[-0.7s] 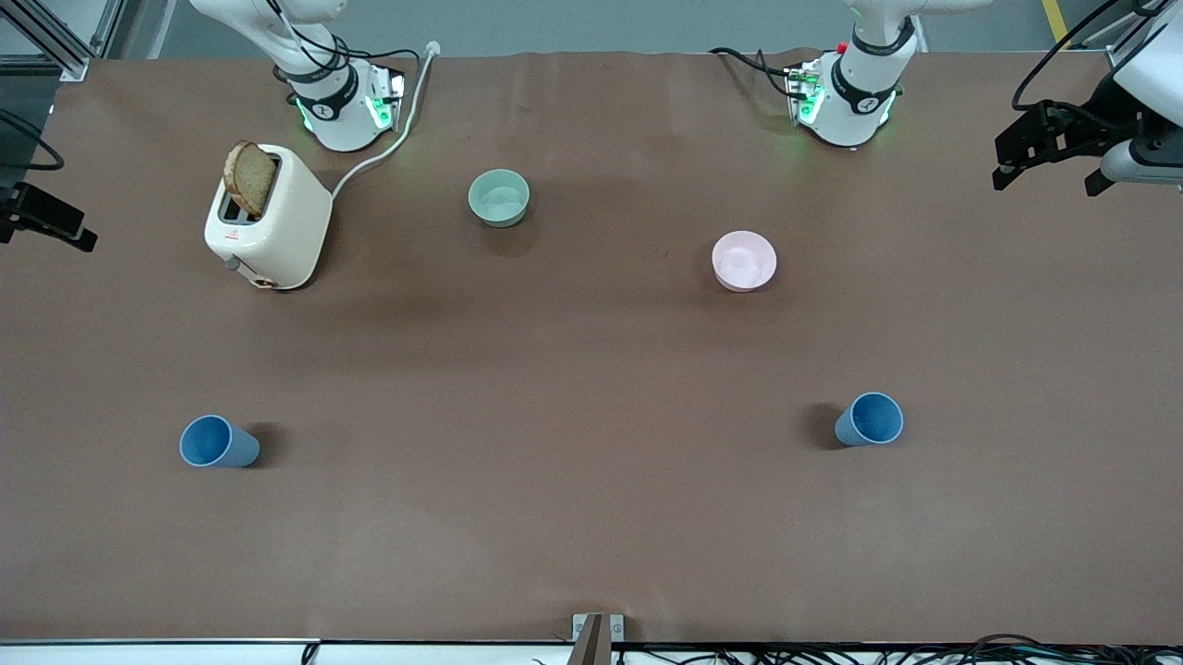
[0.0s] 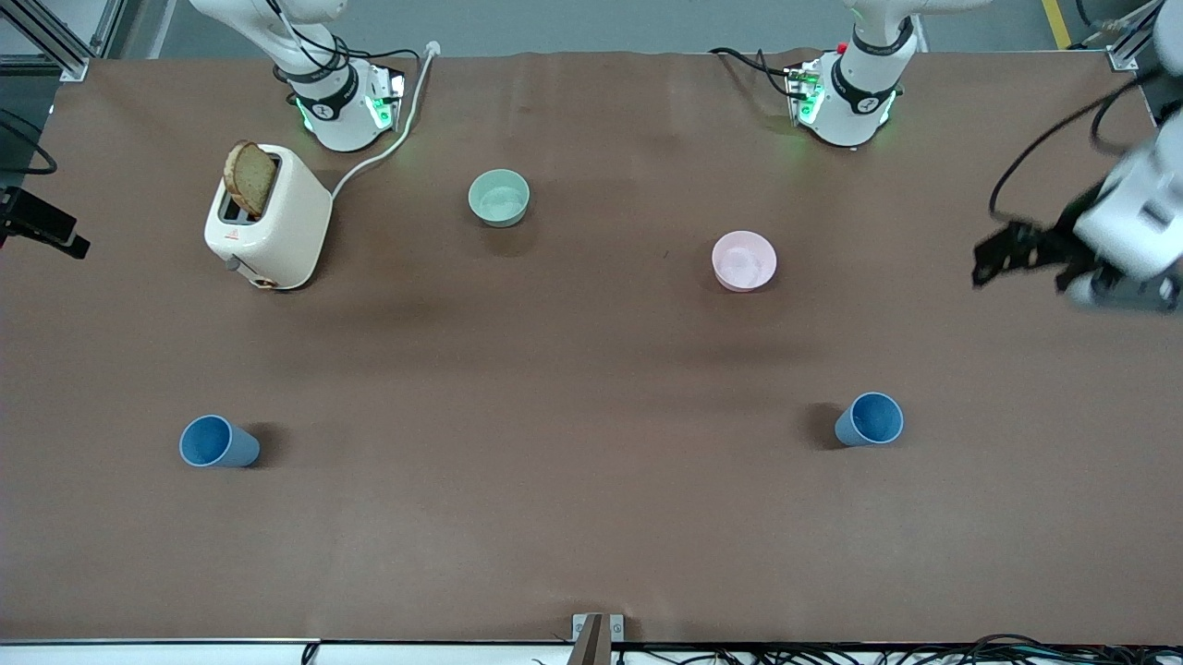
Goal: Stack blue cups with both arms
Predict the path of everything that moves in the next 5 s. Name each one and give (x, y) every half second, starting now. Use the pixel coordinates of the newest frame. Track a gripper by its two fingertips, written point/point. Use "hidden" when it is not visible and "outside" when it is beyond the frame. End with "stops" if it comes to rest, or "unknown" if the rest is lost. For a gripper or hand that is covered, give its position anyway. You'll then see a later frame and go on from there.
blue cup: (218, 441) (218, 441) (218, 441) (218, 441) (218, 441) (228, 440) (240, 434) (282, 396) (394, 342) (534, 295) (606, 285)
blue cup: (869, 419) (869, 419) (869, 419) (867, 418) (811, 415) (681, 370) (611, 339) stops
robot's left gripper: (978, 280)/(1055, 285) (910, 402)/(969, 404) (885, 414)/(925, 416) (884, 418)/(898, 418) (854, 422)/(857, 422) (694, 367)/(697, 367) (621, 326)/(623, 326) (609, 347)/(640, 341) (740, 394)/(801, 374) (917, 319)/(997, 307) (1020, 225)/(1106, 223)
robot's right gripper: (5, 242)/(82, 251) (12, 273)/(87, 282) (89, 398)/(143, 403) (146, 422)/(193, 426) (167, 436)/(205, 437) (197, 442)/(207, 442) (211, 438)/(213, 438) (238, 398)/(240, 398) (365, 342)/(368, 342) (524, 271)/(527, 271) (589, 281)/(592, 282)

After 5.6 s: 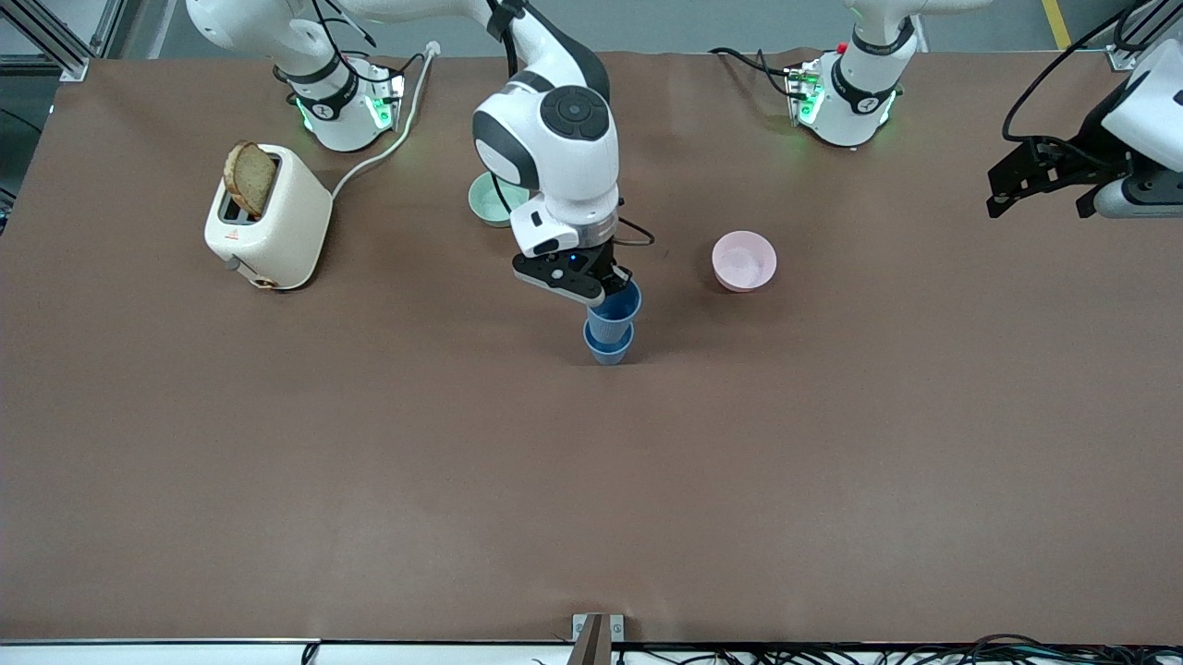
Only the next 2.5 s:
robot's right gripper: (589, 300)/(591, 301) (590, 307)/(592, 308) (575, 306)/(599, 315) (408, 349)/(467, 368) (180, 298)/(250, 314) (51, 237)/(123, 246)

